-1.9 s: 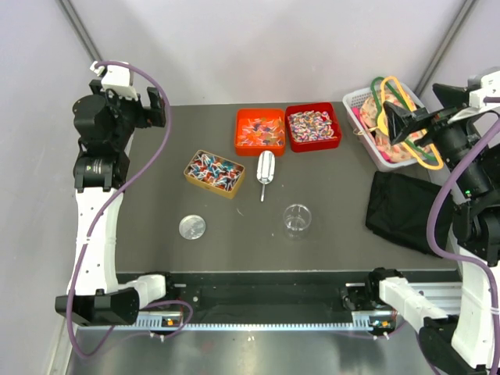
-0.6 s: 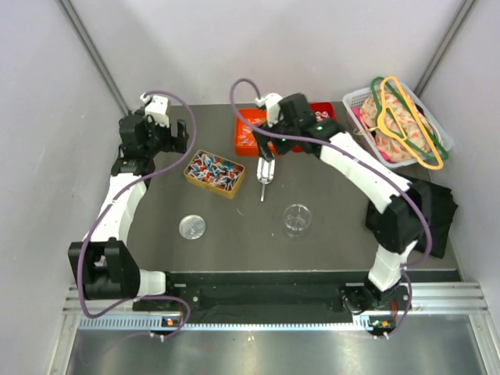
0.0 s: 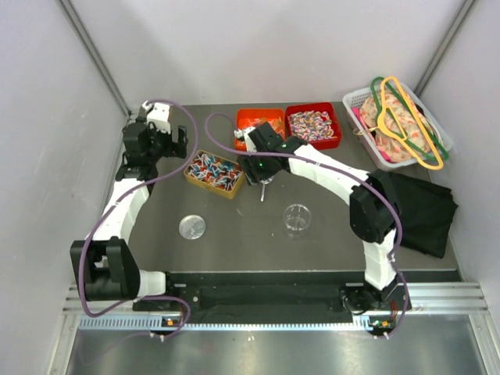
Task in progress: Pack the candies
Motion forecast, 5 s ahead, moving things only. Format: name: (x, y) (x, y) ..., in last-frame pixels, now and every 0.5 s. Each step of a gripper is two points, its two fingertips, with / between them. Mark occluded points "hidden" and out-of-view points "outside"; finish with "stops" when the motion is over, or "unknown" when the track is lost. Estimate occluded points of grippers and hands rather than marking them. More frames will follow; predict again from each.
metal scoop: (266, 172) (266, 172) (266, 172) (266, 172) (260, 173) (262, 163) (262, 149) (253, 155) (253, 149) (254, 147) (252, 144)
robot's left gripper: (160, 134)/(186, 139) (159, 136)/(186, 141) (159, 136)/(186, 141) (160, 136)/(187, 142) (162, 136)/(188, 142) (171, 136)/(196, 144) (202, 133)/(218, 140) (221, 133)/(224, 140) (243, 144)/(240, 138) (248, 144)/(244, 136) (254, 142)/(251, 137)
robot's right gripper: (250, 183)/(262, 175) (254, 194)/(262, 189) (258, 195)/(266, 191) (259, 193)/(266, 190) (266, 189)/(267, 188) (274, 174)/(275, 174) (271, 164)/(272, 163) (272, 172)/(273, 171) (276, 162)/(277, 161) (279, 157)/(280, 156) (278, 154)/(278, 153)

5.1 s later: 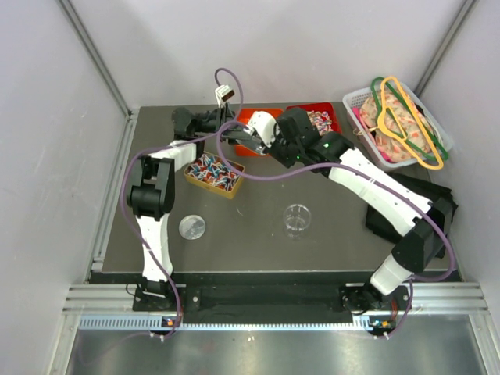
robot's right gripper: (277, 153)/(278, 152) (270, 148)/(271, 147) (264, 161)/(277, 136) (277, 159)/(287, 139) (280, 147)/(285, 138) (279, 145)/(281, 141) (278, 145)/(281, 139) (277, 144)/(280, 139) (275, 142)/(277, 138) stops

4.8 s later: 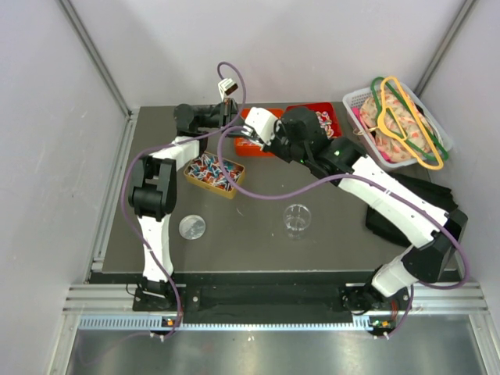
metal scoop: (252, 134) (249, 133) (249, 134) (249, 135) (247, 136) (240, 141) (228, 150) hidden hidden hidden hidden
robot's left gripper: (257, 134)/(257, 134) (260, 141)/(256, 134) (223, 107)/(218, 102) (200, 80)/(198, 84) (166, 45)/(189, 61) (179, 146)/(194, 152) (181, 146)/(192, 152) (184, 156)/(195, 162) (188, 155)/(196, 159) (193, 157)/(198, 159) (195, 159)/(198, 160)
robot's right gripper: (275, 141)/(276, 140) (273, 140)/(274, 139) (272, 138)/(273, 137) (269, 138)/(270, 137) (271, 139)/(272, 138) (263, 143)/(263, 142) (247, 150)/(247, 149) (246, 157)/(246, 156) (247, 159)/(247, 158) (239, 166)/(239, 165) (239, 161)/(238, 160)

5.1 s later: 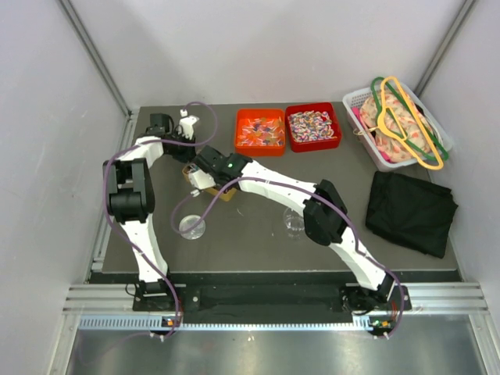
gold tin of lollipops: (212, 176) (210, 177) (212, 177) (213, 178) (215, 179) (218, 180) (220, 179) stops
robot's left gripper: (196, 159)/(197, 160) (198, 160)/(199, 160) (198, 161)/(199, 161) (199, 162)/(200, 162) (200, 163)/(201, 163) (202, 164)/(202, 164) (202, 164)/(203, 165) (202, 164)/(203, 165) (202, 164)/(203, 164) (195, 164)/(211, 165) (191, 152)/(210, 154)
robot's right gripper: (237, 162)/(237, 161) (230, 169)/(230, 168) (225, 172)/(224, 171) (223, 179)/(223, 178) (225, 184)/(225, 183) (230, 186)/(231, 185) (233, 181)/(233, 181) (234, 177)/(235, 176) (240, 168)/(240, 167) (256, 170)/(256, 169) (283, 169)/(283, 168)

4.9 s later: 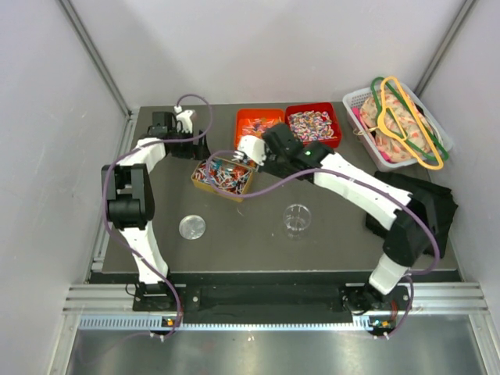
metal scoop: (252, 161) (282, 186) (308, 208) (314, 213) (312, 213) (310, 214) (306, 212) (324, 191) (352, 167) (362, 169) (369, 171)
robot's left gripper: (192, 154)/(211, 156) (190, 146)/(209, 150) (189, 148)/(208, 153) (188, 148)/(207, 153) (190, 149)/(209, 154) (191, 150)/(209, 155) (195, 151)/(213, 156) (215, 155)/(231, 164) (264, 175)/(275, 192) (284, 189)/(292, 211) (292, 202)/(297, 226)
robot's right gripper: (276, 166)/(277, 165) (310, 190)/(310, 189) (333, 210)/(333, 209) (341, 214)/(342, 213) (345, 212)/(345, 210) (345, 213)/(345, 211) (343, 210)/(343, 209) (347, 188)/(347, 187) (377, 184)/(378, 183) (382, 189)/(383, 188) (387, 193)/(388, 192)

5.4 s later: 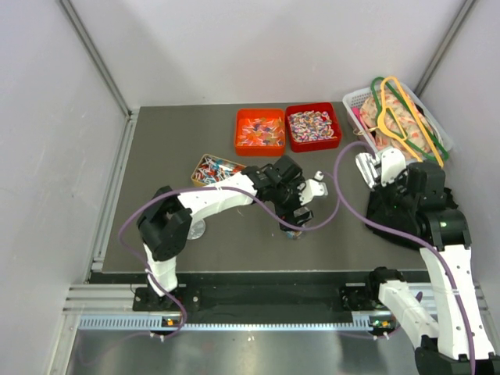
clear plastic jar: (297, 221) (294, 217) (278, 204) (264, 200) (258, 210) (255, 221) (255, 224) (259, 226) (262, 229) (262, 227) (262, 222)
robot's left gripper: (293, 206)/(298, 230) (293, 205)/(298, 229) (276, 191)/(284, 212) (259, 184)/(268, 204) (253, 196)/(262, 216) (249, 210)/(257, 233) (250, 212)/(258, 234) (252, 214)/(259, 236) (259, 219)/(262, 237) (259, 218)/(263, 241) (254, 211)/(261, 235)

